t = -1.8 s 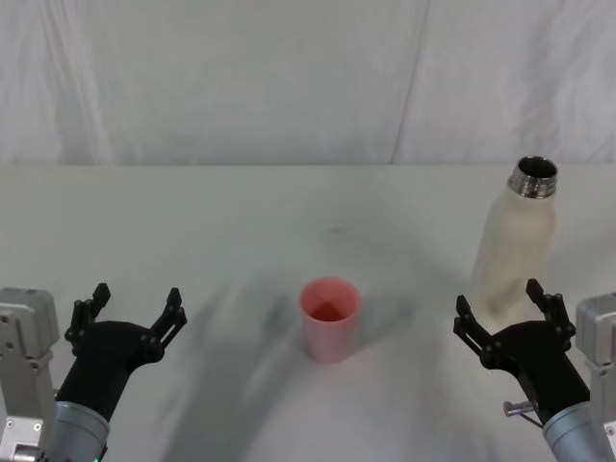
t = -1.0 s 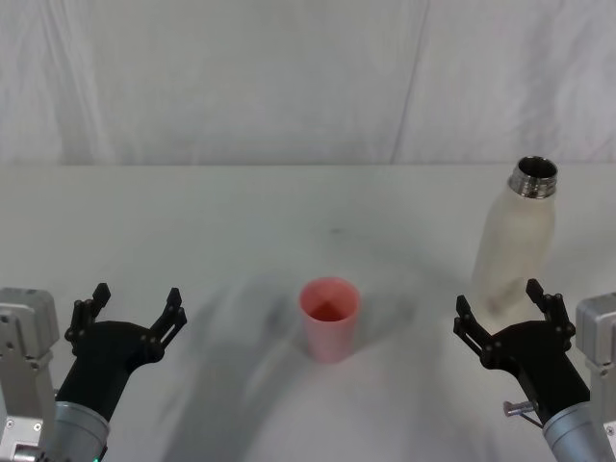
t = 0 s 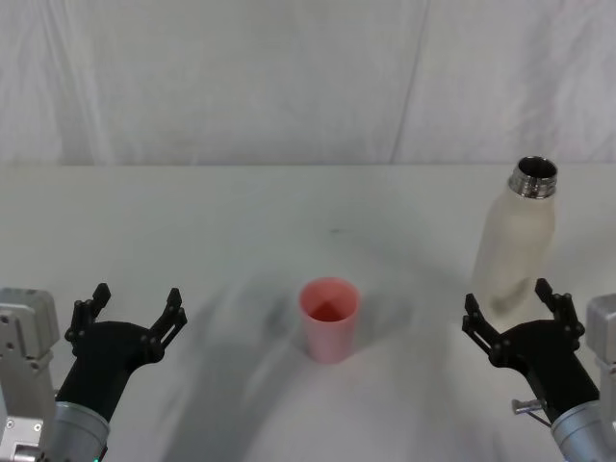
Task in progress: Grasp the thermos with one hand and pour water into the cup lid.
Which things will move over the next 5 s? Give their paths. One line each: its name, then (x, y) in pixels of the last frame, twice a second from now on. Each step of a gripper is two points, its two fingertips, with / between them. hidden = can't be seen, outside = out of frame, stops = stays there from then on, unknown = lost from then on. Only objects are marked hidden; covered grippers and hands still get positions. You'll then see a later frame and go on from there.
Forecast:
cream thermos bottle: (512, 249) (512, 249) (512, 249) (512, 249) (512, 249) (513, 249) (514, 249) (514, 249) (516, 245) (524, 231) (527, 200)
robot's right gripper: (469, 292)/(536, 280) (487, 279)/(554, 271) (487, 277)/(554, 270) (484, 272)/(548, 265) (480, 263)/(543, 255) (480, 256)/(542, 249) (479, 252)/(541, 244) (481, 251)/(540, 245) (482, 251)/(541, 244) (486, 241)/(547, 232) (492, 209)/(555, 193)

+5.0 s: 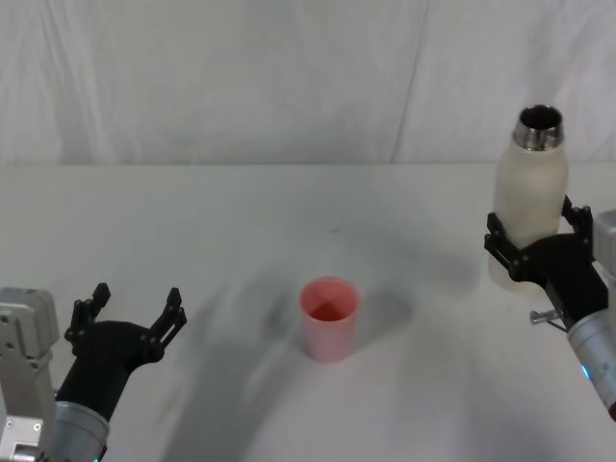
cream thermos bottle: (527, 200) (501, 183) (482, 193) (442, 212) (433, 235) (432, 245) (438, 255) (435, 255) (438, 254) (441, 251) (443, 250)
robot's right gripper: (492, 209)/(555, 193) (466, 201)/(529, 172) (452, 216)/(510, 177) (426, 239)/(471, 190) (419, 259)/(453, 208) (420, 267)/(448, 216) (427, 275)/(449, 223) (424, 275)/(443, 224) (428, 274)/(444, 223) (433, 269)/(449, 218) (434, 269)/(449, 218)

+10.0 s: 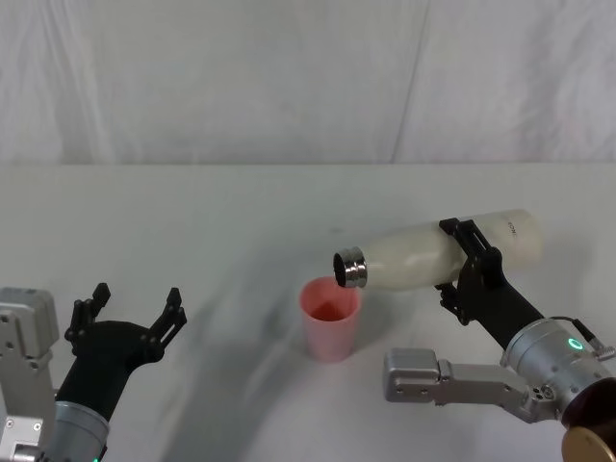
cream thermos bottle: (440, 252) (440, 250) (435, 250) (430, 249) (430, 240) (444, 228) (465, 227) (488, 224) (508, 228) (525, 231) (532, 236)
robot's right gripper: (432, 272)/(444, 221) (434, 270)/(444, 219) (433, 270)/(443, 219) (422, 273)/(439, 221) (418, 261)/(447, 209) (426, 247)/(473, 201) (438, 249)/(492, 209) (459, 240)/(518, 208) (476, 241)/(537, 215) (493, 241)/(556, 223) (499, 240)/(561, 228)

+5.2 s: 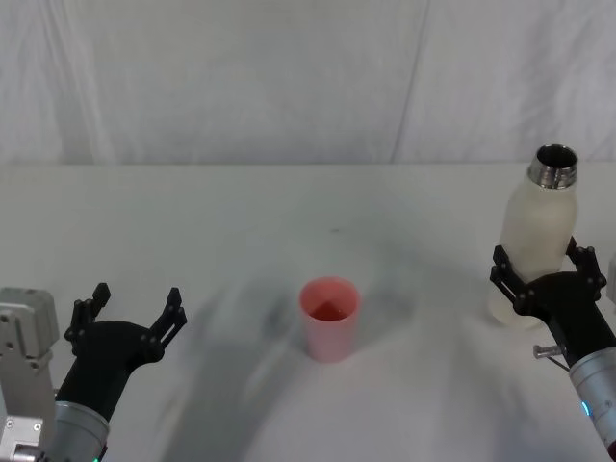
robot's right gripper: (500, 244)/(561, 234) (500, 245)/(560, 237) (500, 247)/(560, 241) (497, 249)/(557, 241) (496, 249)/(559, 241) (496, 248)/(560, 240) (500, 251)/(564, 242) (509, 257)/(576, 249) (524, 269)/(593, 260) (516, 284)/(585, 271) (485, 299)/(550, 281)

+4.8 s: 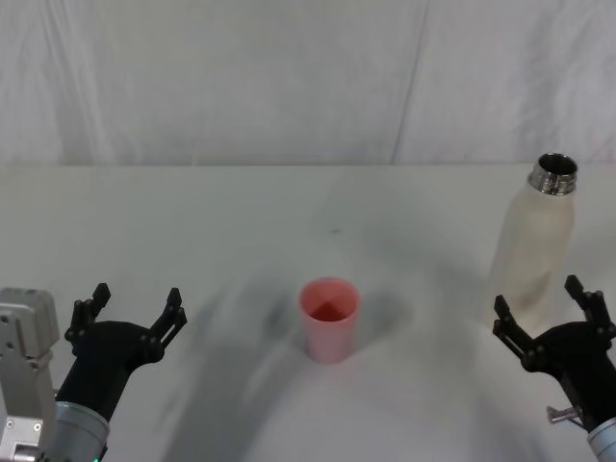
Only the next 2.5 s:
robot's right gripper: (499, 293)/(565, 277) (467, 304)/(531, 284) (451, 308)/(513, 286) (445, 309)/(505, 288) stops

